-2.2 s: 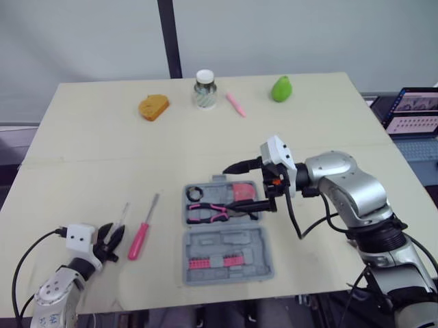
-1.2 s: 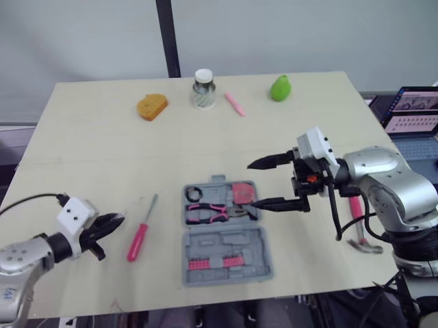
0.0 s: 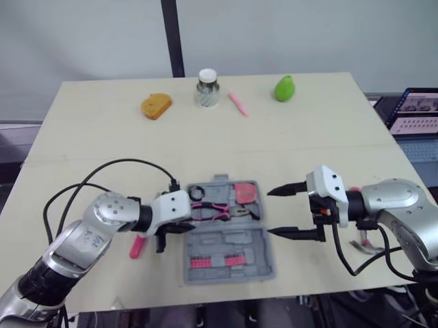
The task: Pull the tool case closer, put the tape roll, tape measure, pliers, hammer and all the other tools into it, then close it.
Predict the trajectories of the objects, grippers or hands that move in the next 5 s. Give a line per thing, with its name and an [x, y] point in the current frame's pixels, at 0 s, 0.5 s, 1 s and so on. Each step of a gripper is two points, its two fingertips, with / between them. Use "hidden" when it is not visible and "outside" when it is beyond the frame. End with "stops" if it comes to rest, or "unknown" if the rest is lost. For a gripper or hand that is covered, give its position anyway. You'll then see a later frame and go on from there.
clear tester screwdriver: [194, 223] [213, 228] [217, 230] [221, 232] stops
left gripper: [194, 221]/[196, 228] [213, 228]/[216, 233] [217, 230]/[220, 235] [221, 232]/[223, 237] [223, 233]/[226, 238] [222, 233]/[225, 238] [222, 233]/[225, 238] [224, 231]/[227, 239] [227, 229]/[228, 240] [229, 210]/[230, 223] [224, 216]/[226, 222]
right gripper: [266, 194]/[267, 231] [275, 202]/[275, 238] [278, 202]/[277, 238] [281, 202]/[280, 238] [283, 202]/[281, 238] [283, 202]/[281, 238] [283, 203]/[281, 238] [283, 203]/[281, 238] [283, 203]/[281, 238] [282, 201]/[279, 237] [283, 192]/[280, 227]

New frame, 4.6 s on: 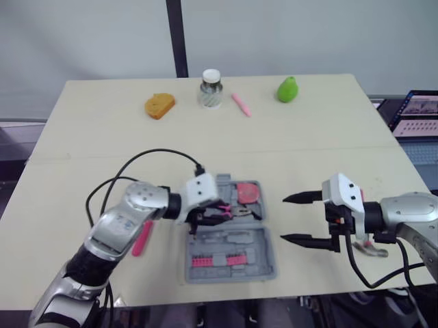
left gripper: [229, 206]/[231, 219] [223, 219]/[225, 223] [225, 229]/[227, 232] [224, 232]/[226, 235] [224, 231]/[226, 234] [226, 231]/[227, 235] [227, 232]/[228, 236] [227, 233]/[229, 237] [224, 228]/[226, 233] [209, 200]/[212, 210] [77, 206]/[103, 219]
right gripper: [282, 200]/[279, 236] [283, 190]/[280, 224] [283, 195]/[280, 229] [283, 197]/[281, 232] [283, 197]/[281, 232] [283, 197]/[281, 232] [284, 196]/[281, 231] [284, 195]/[281, 230] [286, 194]/[283, 228] [295, 187]/[289, 219] [384, 204]/[362, 213]

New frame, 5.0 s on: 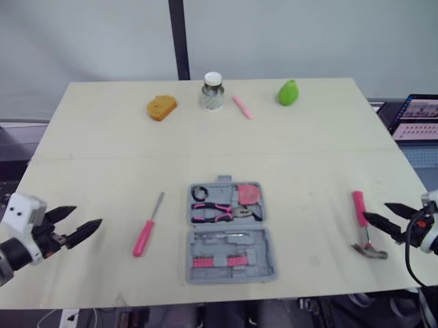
pink-handled hammer: [365, 226] [359, 223] [359, 223] [361, 223] [363, 224] [363, 224] [363, 224] [360, 222] [357, 221] [338, 212] [279, 210]
left gripper: [77, 206]/[103, 219] [49, 228]/[79, 233] [86, 206]/[112, 217] [193, 199]/[202, 232] [236, 204]/[242, 244] [247, 206]/[252, 247] [252, 204]/[257, 246] [254, 204]/[259, 247] [253, 203]/[258, 245] [227, 208]/[235, 246] [179, 225]/[193, 260]
right gripper: [384, 204]/[362, 213] [414, 207]/[386, 209] [408, 212]/[380, 216] [384, 230]/[357, 234] [376, 231]/[363, 234] [373, 237]/[353, 243] [372, 238]/[351, 245] [365, 238]/[356, 244] [363, 238]/[357, 243] [349, 225]/[345, 229] [298, 213]/[295, 219]

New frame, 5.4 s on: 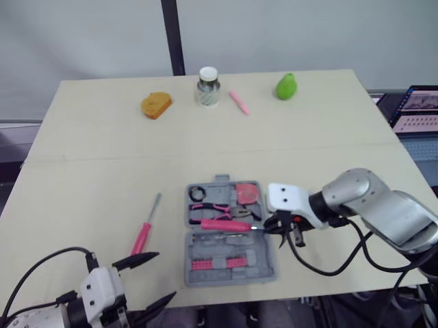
pink-handled hammer: [248, 227] [241, 234] [234, 241] [227, 247] [225, 248] [223, 248] stops
right gripper: [265, 223]/[263, 231] [258, 230]/[256, 237] [251, 236]/[249, 243] [244, 242]/[242, 249] [241, 242]/[240, 249] [238, 243]/[237, 249] [236, 243]/[234, 249] [230, 235]/[227, 255] [220, 229]/[217, 253] [215, 237]/[215, 241] [216, 246]/[216, 249]

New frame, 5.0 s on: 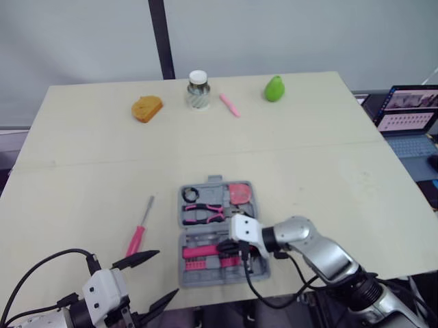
left gripper: [160, 251]/[180, 288] [162, 251]/[181, 289] [162, 251]/[181, 289] [165, 249]/[183, 286] [165, 248]/[183, 286] [165, 248]/[183, 286] [165, 248]/[184, 285] [166, 247]/[184, 284] [166, 243]/[184, 279] [146, 238]/[166, 269] [113, 232]/[137, 256]
right gripper: [216, 246]/[216, 249] [216, 249]/[216, 252] [216, 251]/[216, 254] [218, 250]/[218, 254] [219, 247]/[219, 249] [219, 247]/[219, 250] [218, 248]/[218, 251] [218, 248]/[218, 251] [219, 247]/[219, 250] [248, 237]/[244, 244] [294, 222]/[285, 233]

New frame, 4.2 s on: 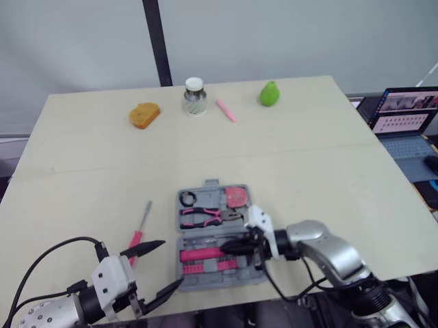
clear tester screwdriver: [211, 241] [212, 241] [213, 241] [215, 240] [218, 239] [220, 238] stops
pink-handled hammer: [219, 253] [220, 253] [222, 252] [224, 252] [226, 251] [228, 250] stops
left gripper: [166, 241]/[184, 277] [133, 235]/[155, 264] [100, 229]/[125, 250] [74, 224]/[102, 239] [80, 221]/[107, 236] [85, 219]/[112, 234] [86, 219]/[114, 234] [104, 223]/[131, 236] [121, 225]/[149, 236] [133, 222]/[161, 229] [138, 223]/[165, 229]
right gripper: [220, 247]/[220, 250] [266, 231]/[260, 239] [313, 216]/[301, 228] [350, 204]/[333, 219] [350, 204]/[332, 219] [349, 204]/[332, 219] [348, 204]/[332, 219] [311, 188]/[300, 210] [277, 175]/[271, 203] [263, 170]/[260, 203] [260, 170]/[258, 204]

